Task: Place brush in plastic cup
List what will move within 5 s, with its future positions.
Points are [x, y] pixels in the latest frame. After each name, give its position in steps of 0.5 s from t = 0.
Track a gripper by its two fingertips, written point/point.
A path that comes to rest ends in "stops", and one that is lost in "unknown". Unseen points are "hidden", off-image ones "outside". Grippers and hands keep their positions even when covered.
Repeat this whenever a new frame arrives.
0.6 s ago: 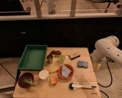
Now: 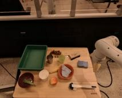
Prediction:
robot's right gripper: [95, 71]/[92, 57] [95, 71]/[92, 57] [95, 72]/[91, 58] [94, 76]/[91, 62] [93, 81]/[90, 66] [92, 84]/[87, 70] [90, 87]/[86, 72] [90, 89]/[85, 75] [89, 91]/[85, 77] [89, 93]/[84, 78] [88, 91]/[85, 81]

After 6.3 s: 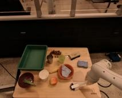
white dish brush with black bristles: [82, 84] [80, 82] [77, 80] [75, 78] [72, 76] [69, 74] [67, 72] [64, 71] [62, 70] [61, 70] [58, 70]
red-yellow apple: [54, 81] [54, 81] [54, 81] [54, 81] [54, 81] [54, 81] [54, 81] [54, 81] [54, 81] [53, 81] [51, 82]
robot's right gripper: [87, 83]/[87, 82] [86, 82]/[85, 80] [83, 81]/[82, 79] [79, 79]/[78, 77] [76, 76]/[75, 75] [73, 74]/[72, 73] [71, 71]/[70, 70] [69, 70]/[68, 69] [67, 69]/[66, 68] [65, 68]/[64, 67] [63, 69]/[62, 68]

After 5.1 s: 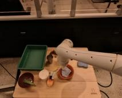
white dish brush with black bristles: [58, 71] [62, 67] [65, 64] [65, 62] [65, 61] [64, 60] [62, 59] [61, 58] [60, 58] stops
robot's right gripper: [62, 69]/[61, 68] [67, 65]/[66, 64] [69, 63]/[69, 62] [70, 61]/[69, 60] [71, 60]/[70, 59] [69, 58]/[68, 57] [68, 57]/[67, 56] [66, 56]/[65, 55] [65, 56]/[64, 55] [64, 56]/[63, 55] [63, 56]/[63, 55]

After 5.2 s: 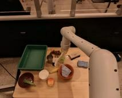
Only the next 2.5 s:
white dish brush with black bristles: [60, 58] [60, 58] [60, 58] [61, 59] [62, 62] [63, 64]
yellow banana: [55, 70] [55, 70] [55, 70] [54, 71] [53, 73] [52, 75]
white cup: [44, 75] [44, 75] [44, 75] [43, 75] [43, 76] [42, 76]
robot's right gripper: [63, 56]/[62, 55] [64, 56]/[63, 55] [65, 57]/[63, 55] [68, 59]/[60, 53] [69, 59]/[60, 53] [69, 59]/[60, 53]

